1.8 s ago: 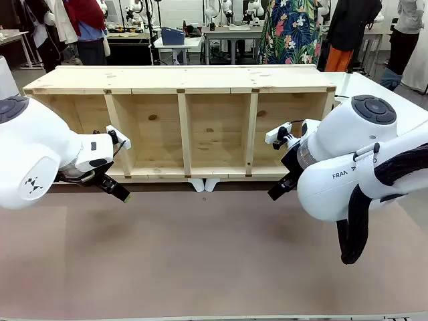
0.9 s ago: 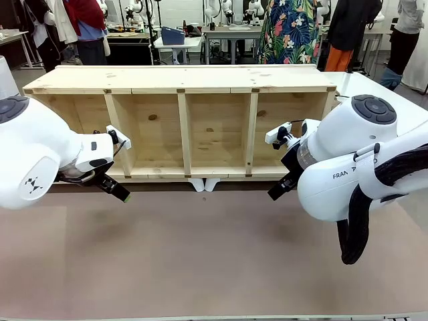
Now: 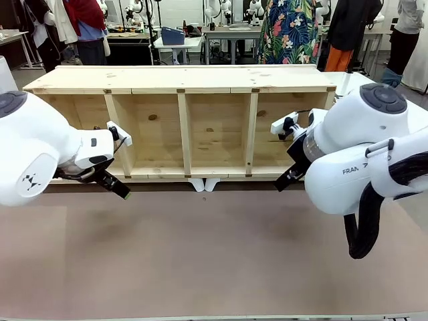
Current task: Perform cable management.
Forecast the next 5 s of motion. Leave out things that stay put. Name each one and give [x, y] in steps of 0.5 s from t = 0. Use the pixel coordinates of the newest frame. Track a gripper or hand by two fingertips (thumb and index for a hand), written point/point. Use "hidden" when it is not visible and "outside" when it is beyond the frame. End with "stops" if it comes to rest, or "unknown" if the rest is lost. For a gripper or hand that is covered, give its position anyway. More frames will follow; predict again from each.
robot's left gripper: [130, 198]/[108, 183] [124, 173]/[101, 156] [89, 150]/[61, 130] [31, 127]/outside outside stops
robot's right gripper: [300, 173]/[278, 189] [306, 148]/[281, 165] [333, 132]/[302, 150] [370, 117]/[333, 138] [389, 110]/[349, 130] stops

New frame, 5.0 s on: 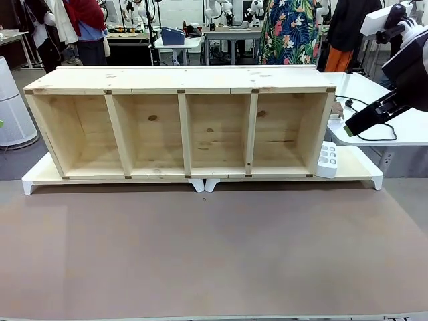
black power cable with plug: [366, 118] [366, 118] [367, 121] [352, 115] hidden hidden hidden hidden hidden hidden hidden
hand on the left: [336, 116]/[344, 119] [335, 117]/[340, 120] [332, 122]/[336, 123] [306, 78]/[311, 78] [222, 12]/[220, 12] outside outside outside outside outside outside
hand on the right: outside outside [339, 100]/[347, 101] [312, 83]/[315, 86] outside outside outside outside outside outside outside

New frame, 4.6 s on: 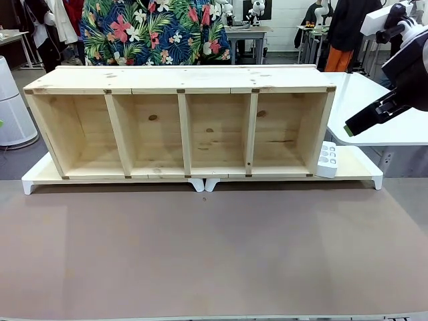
black power cable with plug: hidden hidden [123, 192] [121, 192] [118, 193] [124, 191] [124, 193] [119, 201] [114, 209] [114, 215] [122, 219]

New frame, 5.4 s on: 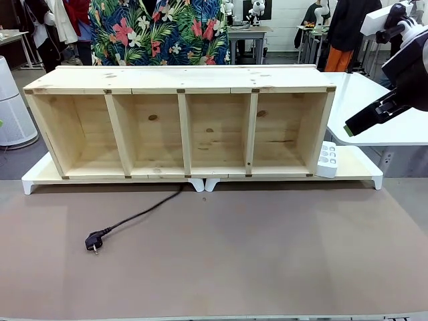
robot's right gripper: [389, 110]/[349, 130] [389, 110]/[349, 130] [389, 110]/[349, 130] [389, 110]/[349, 130] [389, 110]/[349, 130] [371, 105]/[335, 130] [297, 96]/[270, 128] [219, 111]/[205, 147] [169, 127]/[161, 162] [145, 147]/[140, 181] [131, 176]/[125, 209]

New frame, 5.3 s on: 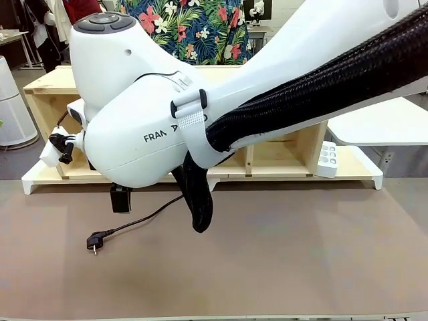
robot's right gripper: [129, 178]/[124, 211] [129, 177]/[124, 210] [128, 177]/[123, 210] [91, 192]/[95, 222] [88, 213]/[93, 239] [92, 222]/[99, 246] [103, 218]/[109, 240] [104, 222]/[110, 244] [108, 225]/[114, 245] [110, 230]/[113, 242] [111, 235]/[111, 235]

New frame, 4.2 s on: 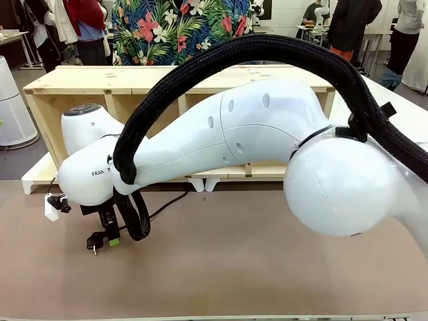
black power cable with plug: [130, 222] [130, 222] [130, 222] [130, 221] [130, 221] [129, 221] [128, 221] [135, 223] [143, 224] [153, 225] [165, 226]
robot's right gripper: [108, 226]/[114, 245] [110, 232]/[112, 239] [110, 233]/[111, 237] [110, 233]/[111, 237] [110, 233]/[111, 237] [110, 233]/[111, 237] [109, 233]/[110, 236] [116, 232]/[115, 235] [125, 237]/[122, 241] [156, 241]/[153, 245] [171, 243]/[167, 247]

